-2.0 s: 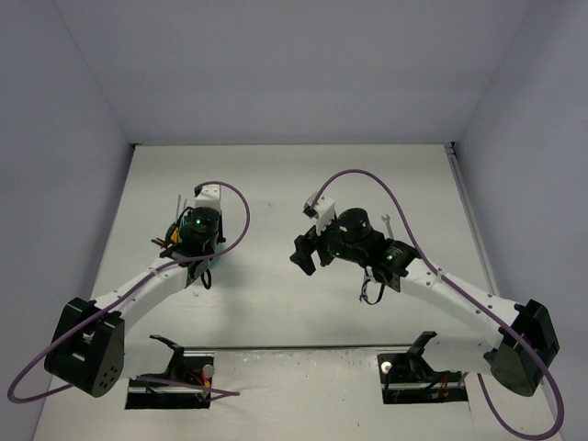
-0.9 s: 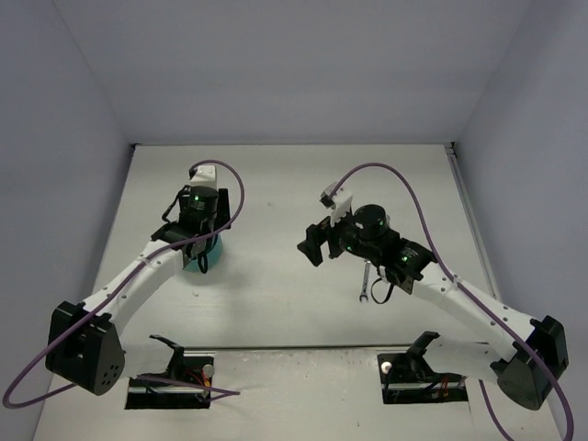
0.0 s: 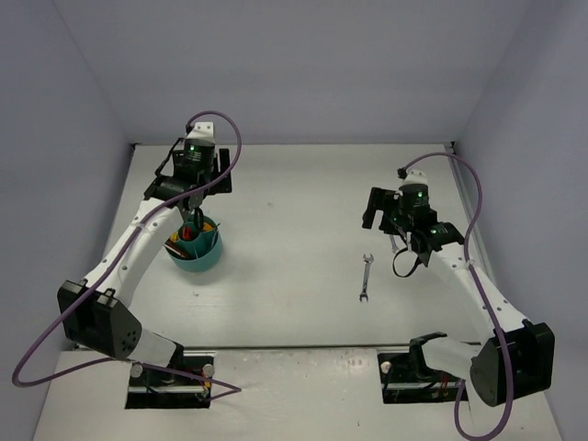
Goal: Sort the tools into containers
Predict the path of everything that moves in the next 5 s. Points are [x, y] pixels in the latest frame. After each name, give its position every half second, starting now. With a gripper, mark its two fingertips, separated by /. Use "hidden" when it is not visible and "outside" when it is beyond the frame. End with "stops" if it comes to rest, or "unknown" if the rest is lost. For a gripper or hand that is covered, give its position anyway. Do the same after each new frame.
large silver wrench: [366, 278] [366, 278] [366, 278] [366, 278] [359, 275] [340, 267] [320, 258] [302, 242] [288, 229] [284, 228] [279, 228]
robot's left gripper: [196, 181]/[223, 180] [189, 187]/[217, 185] [178, 206]/[207, 203] [184, 224]/[212, 221] [183, 226]/[212, 223] [187, 224]/[215, 222] [213, 219]/[237, 216] [250, 203]/[270, 202] [263, 200]/[279, 200] [273, 201]/[281, 200] [271, 201]/[274, 201]
robot's right gripper: [364, 216]/[396, 221] [378, 226]/[410, 235] [388, 229]/[419, 240] [356, 253]/[384, 257] [352, 266]/[374, 269] [348, 266]/[351, 266] [313, 244]/[317, 243] [286, 221]/[289, 219] [278, 214]/[281, 212] [275, 213]/[278, 211] [268, 218]/[285, 206]

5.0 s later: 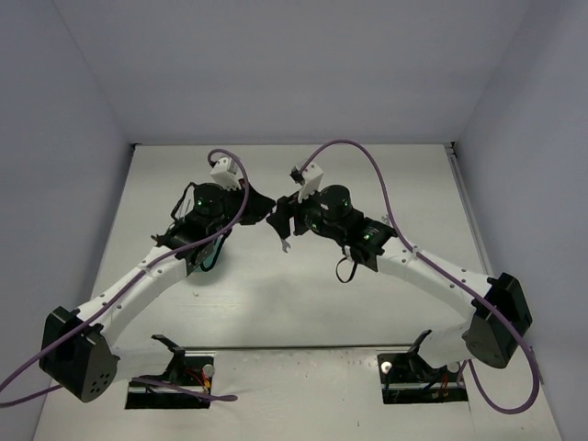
large silver wrench: [278, 228] hidden [202, 229] hidden [212, 236] [214, 234] [214, 234] [214, 234] [214, 234] [214, 234] hidden
small silver wrench: [390, 234] hidden hidden [390, 234] [390, 234] [390, 234] [390, 234] [349, 238] [303, 222] [285, 220] [276, 224]
robot's left gripper: [271, 201]/[274, 201] [216, 201]/[219, 201] [199, 198]/[203, 198] [206, 207]/[210, 208] [199, 206]/[219, 209] [196, 188]/[222, 191] [208, 198]/[233, 201] [232, 196]/[254, 197] [263, 190]/[283, 191] [276, 192]/[287, 192] [274, 196]/[276, 196]
robot's right gripper: [268, 218]/[285, 206] [297, 211]/[321, 200] [319, 214]/[344, 205] [335, 209]/[360, 203] [368, 204]/[393, 208] [379, 222]/[398, 226] [382, 229]/[390, 230] [338, 237]/[341, 236] [289, 210]/[292, 209] [278, 211]/[281, 209] [270, 213]/[285, 205]

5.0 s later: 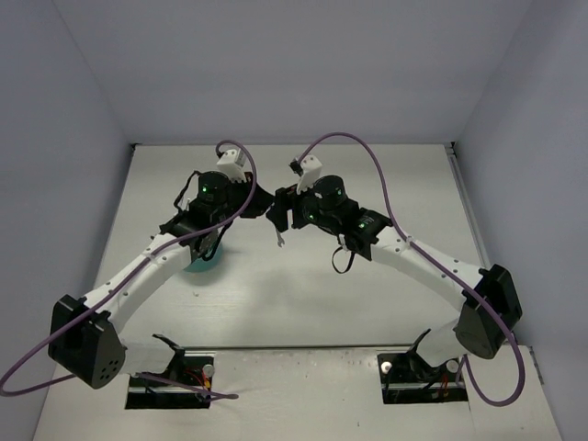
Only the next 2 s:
small silver wrench: [276, 224] hidden hidden hidden [211, 236]
robot's left gripper: [272, 197]/[274, 197] [205, 191]/[208, 192] [200, 213]/[204, 213] [193, 207]/[215, 210] [157, 191]/[189, 192]
robot's right gripper: [268, 214]/[287, 204] [297, 213]/[324, 201] [316, 219]/[343, 207] [324, 217]/[354, 206] [377, 202]/[418, 203]

